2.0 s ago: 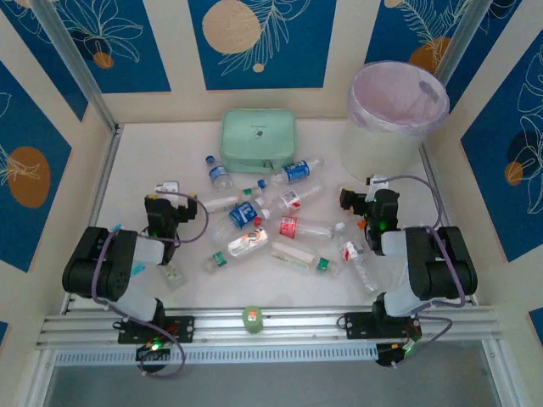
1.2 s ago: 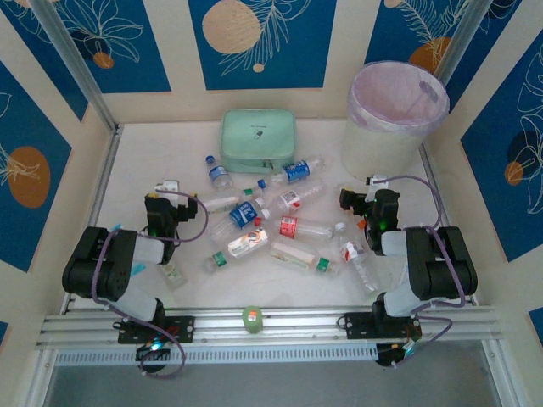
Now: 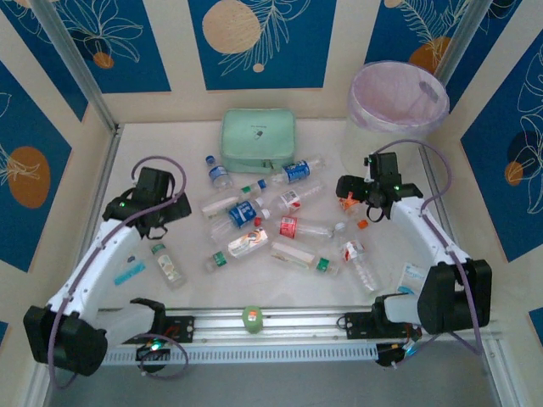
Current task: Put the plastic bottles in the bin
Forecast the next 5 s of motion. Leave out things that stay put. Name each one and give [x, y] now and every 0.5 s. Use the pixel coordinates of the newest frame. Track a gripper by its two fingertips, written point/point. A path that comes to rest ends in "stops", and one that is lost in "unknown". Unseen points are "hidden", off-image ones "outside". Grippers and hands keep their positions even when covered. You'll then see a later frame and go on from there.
small clear bottle with green neck band: [168, 265] [168, 265] [168, 265] hidden [258, 173] [283, 176] [285, 178] [357, 113] [389, 87] hidden hidden
robot's left gripper: [147, 216]/[179, 205] [149, 277]/[179, 259] [168, 276]/[184, 264] [180, 239]/[195, 231] [251, 192]/[259, 190] [273, 193]/[281, 195] [270, 192]/[284, 194] [255, 188]/[275, 192] [231, 203]/[257, 202] [210, 213]/[238, 210] [209, 217]/[237, 214]
robot's right gripper: [345, 188]/[374, 193] [341, 183]/[370, 189] [341, 183]/[370, 190] [326, 170]/[344, 177] [282, 175]/[297, 180] [273, 171]/[289, 175] [279, 173]/[289, 175] [334, 114]/[347, 116] [412, 62]/[430, 67] [387, 99]/[402, 102] [374, 115]/[398, 120]

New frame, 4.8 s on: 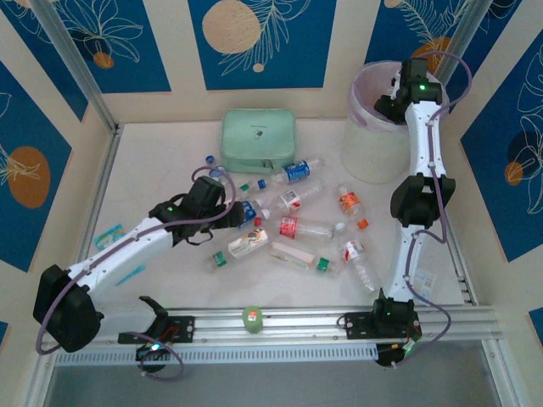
small bottle with blue cap and label: [219, 174] [219, 174] hidden hidden hidden [264, 176] [270, 176] [284, 165] [382, 88] [398, 89] hidden
robot's left gripper: [209, 215]/[237, 212] [207, 208]/[237, 203] [209, 189]/[230, 179] [218, 183]/[229, 177] [212, 178]/[223, 174] [253, 193]/[262, 194] [264, 197]/[271, 199] [261, 194]/[275, 196] [246, 197]/[264, 198] [221, 208]/[242, 209] [212, 217]/[233, 219]
robot's right gripper: [379, 117]/[394, 119] [377, 105]/[408, 110] [377, 111]/[411, 118] [354, 154]/[371, 159] [333, 173]/[343, 175] [285, 170]/[301, 178] [274, 174]/[284, 180] [287, 163]/[294, 167] [395, 79]/[407, 82] [401, 84]/[412, 87] [379, 120]/[399, 124]

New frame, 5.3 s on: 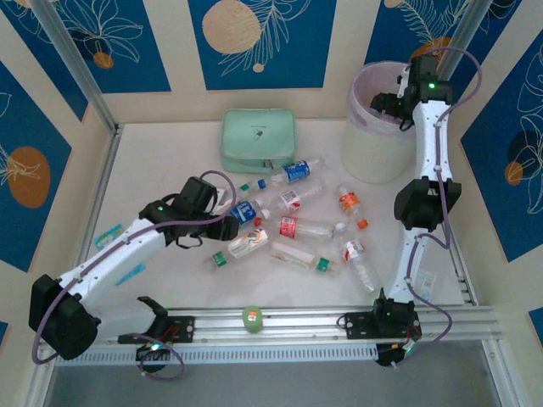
large tea bottle with picture label: [238, 248] [238, 248] [240, 239] [256, 208] [286, 171] [293, 160] [334, 121] [385, 74] [399, 72] [386, 100] hidden
robot's left gripper: [213, 225]/[234, 228] [214, 250]/[235, 259] [217, 258]/[230, 263] [230, 244]/[239, 247] [274, 196]/[282, 198] [283, 191]/[291, 191] [274, 192]/[291, 195] [243, 193]/[264, 194] [228, 204]/[248, 206] [228, 208]/[248, 211] [223, 211]/[249, 219]
robot's right gripper: [378, 114]/[408, 119] [388, 86]/[420, 95] [366, 105]/[389, 111] [335, 140]/[350, 142] [297, 169]/[315, 173] [293, 167]/[304, 170] [296, 162]/[305, 164] [380, 84]/[393, 86] [396, 81]/[408, 82] [383, 121]/[393, 122] [373, 130]/[400, 135]

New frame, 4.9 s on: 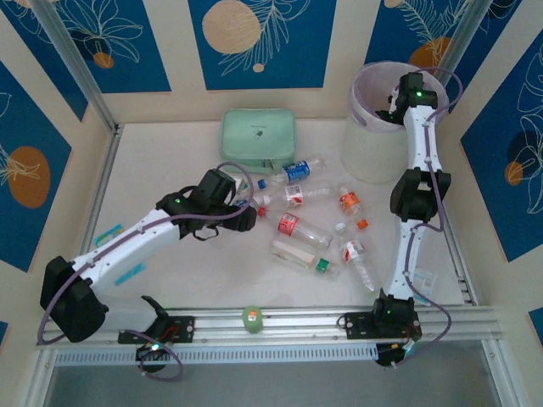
blue-label bottle with white cap: [235, 219] [235, 219] [235, 219] [237, 215] [238, 217] [232, 239] [226, 260] [213, 283] [214, 288] [235, 259] [267, 221]
robot's left gripper: [226, 211]/[250, 217] [218, 214]/[244, 226] [221, 213]/[238, 225] [225, 216]/[233, 222] [226, 207]/[235, 212] [245, 195]/[254, 198] [244, 199]/[257, 203] [185, 262]/[215, 253] [200, 290]/[219, 275] [232, 238]/[245, 231] [280, 191]/[287, 193]
robot's right gripper: [374, 133]/[397, 137] [398, 89]/[432, 96] [366, 117]/[391, 126] [323, 168]/[342, 172] [297, 181]/[313, 187] [271, 182]/[286, 189] [273, 181]/[289, 189] [290, 178]/[311, 186] [293, 176]/[315, 184] [295, 174]/[311, 182] [294, 172]/[308, 179]

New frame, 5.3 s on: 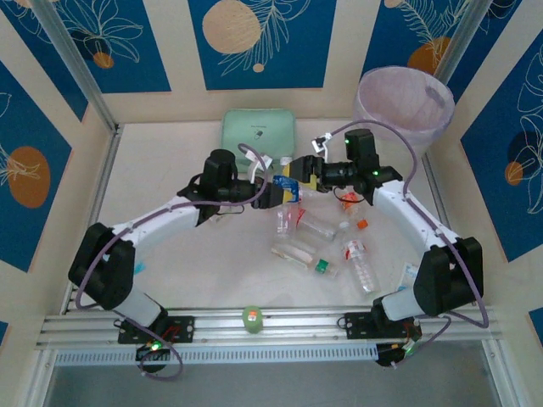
blue-label bottle with white cap: [286, 198] [287, 196] [344, 135] [392, 87] [397, 90] hidden hidden hidden hidden hidden hidden
clear bottle with green neck band: [224, 200] [224, 200] [224, 200] [224, 200] [224, 200] [224, 200] [224, 200] [224, 200] [224, 200] [228, 200] [252, 183]
robot's left gripper: [284, 191]/[290, 195] [283, 189]/[292, 195] [252, 183]/[271, 189] [229, 193]/[252, 197] [221, 200]/[244, 203] [221, 207]/[243, 210] [221, 209]/[243, 212] [216, 200]/[245, 209] [210, 199]/[237, 210] [215, 202]/[231, 209] [238, 194]/[252, 197]
robot's right gripper: [284, 173]/[297, 180] [284, 173]/[291, 176] [337, 119]/[347, 122] [407, 63]/[424, 66] [396, 65]/[411, 65] [377, 120]/[389, 121] [368, 124]/[391, 128] [389, 84]/[424, 90] [369, 141]/[394, 150] [350, 173]/[367, 182] [297, 173]/[310, 181]

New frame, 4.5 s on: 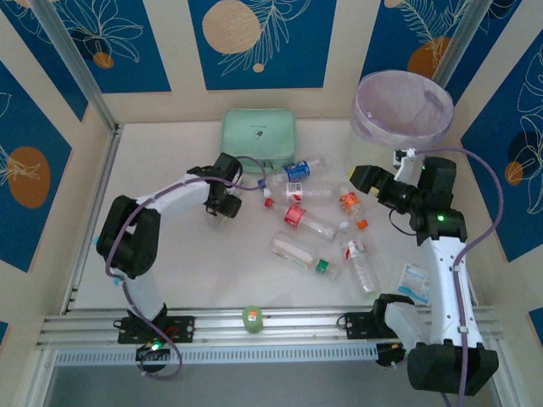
clear bottle with green neck band: [228, 200] [252, 183] [279, 184] [326, 145] [373, 106] [411, 75] hidden hidden hidden hidden hidden
white bin with pink liner: [396, 130] [396, 130] [396, 130] [396, 130] [396, 130] [396, 130] [392, 129] [389, 128] stops
robot's left gripper: [215, 202]/[231, 209] [237, 194]/[251, 197] [263, 194]/[275, 199] [262, 189]/[283, 199] [255, 197]/[278, 207] [252, 202]/[275, 211] [245, 206]/[269, 215] [244, 208]/[268, 217] [242, 213]/[267, 222] [248, 210]/[270, 226] [276, 220]/[284, 250]
robot's right gripper: [351, 173]/[368, 183] [297, 173]/[311, 181] [274, 179]/[287, 188] [283, 174]/[291, 179] [344, 107]/[359, 109] [402, 78]/[420, 79] [383, 115]/[398, 114] [375, 138]/[389, 139] [368, 135]/[392, 137] [382, 86]/[415, 92] [366, 127]/[390, 137]

